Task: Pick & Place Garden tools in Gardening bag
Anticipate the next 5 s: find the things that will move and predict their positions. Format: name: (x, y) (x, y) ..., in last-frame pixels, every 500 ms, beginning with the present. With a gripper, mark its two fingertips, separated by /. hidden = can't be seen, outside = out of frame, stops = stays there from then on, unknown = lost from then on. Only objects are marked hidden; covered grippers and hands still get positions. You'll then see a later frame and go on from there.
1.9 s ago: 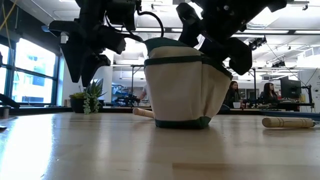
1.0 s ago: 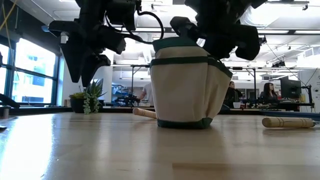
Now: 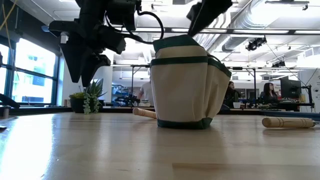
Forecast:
beige and green gardening bag: (190, 82) (190, 82) (190, 82) (195, 82) (201, 82) (201, 82) (206, 82) (210, 82) stops
robot's left gripper: (85, 86)/(76, 82) (85, 86)/(76, 82) (87, 86)/(78, 82) (88, 86)/(79, 82) (90, 86)/(81, 82) (90, 86)/(82, 82) (90, 86)/(81, 82) (85, 86)/(77, 81) (43, 76)/(32, 73) outside outside
robot's right gripper: (191, 47)/(188, 51) (191, 54)/(192, 57) (196, 84)/(192, 81) (211, 82)/(206, 79) (202, 78)/(196, 77) (190, 73)/(184, 72) (222, 76)/(215, 78) (233, 64)/(226, 67) (202, 40)/(206, 37) (192, 31)/(196, 29) (181, 26)/(184, 29)

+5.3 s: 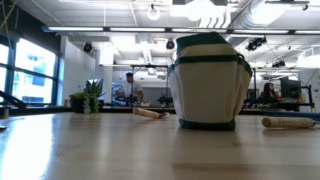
robot's right gripper: outside/(183, 3) outside outside outside outside outside outside outside outside outside outside

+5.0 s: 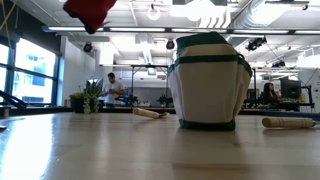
red gardening glove: (91, 8) (91, 8) (90, 8) (90, 9) (90, 10) (95, 12) (101, 15) (117, 14) (152, 8) (183, 1) (218, 12)
robot's left gripper: outside outside outside outside outside outside outside outside outside (86, 2)/(75, 5) (80, 8)/(67, 10)
robot's right gripper: outside outside outside outside outside outside outside outside outside outside (215, 5)/(215, 5)

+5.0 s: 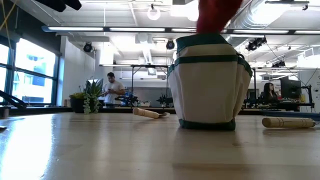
beige and green gardening bag: (210, 82) (210, 82) (206, 82) (214, 78) (218, 81) (238, 80) (247, 82) (232, 80) (230, 81) (228, 81) (232, 78)
red gardening glove: (218, 12) (213, 24) (202, 28) (220, 28) (223, 38) (240, 38) (247, 45) (235, 42) hidden hidden hidden
wooden-handled hand rake: (298, 123) (298, 123) (298, 123) (298, 123) (298, 123) (301, 122) (308, 122) stops
robot's left gripper: (80, 8)/(67, 10) (77, 11)/(61, 12) (75, 13)/(58, 14) (75, 13)/(58, 13) (75, 13)/(58, 13) (75, 13)/(58, 13) (75, 13)/(59, 13) (75, 13)/(58, 13) (75, 13)/(58, 13) (73, 15)/(54, 15) (73, 15)/(54, 15)
robot's right gripper: (215, 5)/(215, 5) (200, 32)/(200, 32) (193, 37)/(193, 37) (201, 45)/(201, 45) (202, 49)/(202, 49) (232, 68)/(232, 68) (233, 66)/(233, 66) (220, 70)/(220, 70) (219, 99)/(219, 99) (210, 96)/(215, 100) (204, 83)/(215, 95)

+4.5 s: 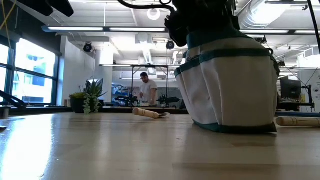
beige and green gardening bag: (228, 81) (232, 78) (215, 77) (206, 76) stops
robot's left gripper: (73, 15)/(54, 15) (73, 15)/(54, 15) (72, 15)/(54, 15) (69, 27)/(50, 31) (53, 45)/(25, 50) (28, 56)/outside (6, 60)/outside (2, 63)/outside (9, 102)/outside outside outside
robot's right gripper: (210, 96)/(215, 100) (204, 83)/(215, 95) (159, 36)/(171, 58) outside outside outside outside outside outside outside outside

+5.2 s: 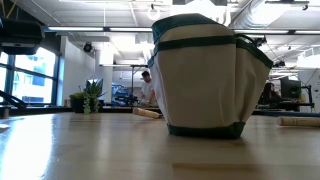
wooden-handled metal trowel: (2, 127) hidden hidden (18, 6) (70, 3) (124, 4) (146, 14) (150, 27) (160, 40) (160, 53) (155, 59)
robot's left gripper: outside outside outside outside outside outside outside outside (164, 12)/(163, 8) (167, 27)/(163, 18) (165, 7)/outside

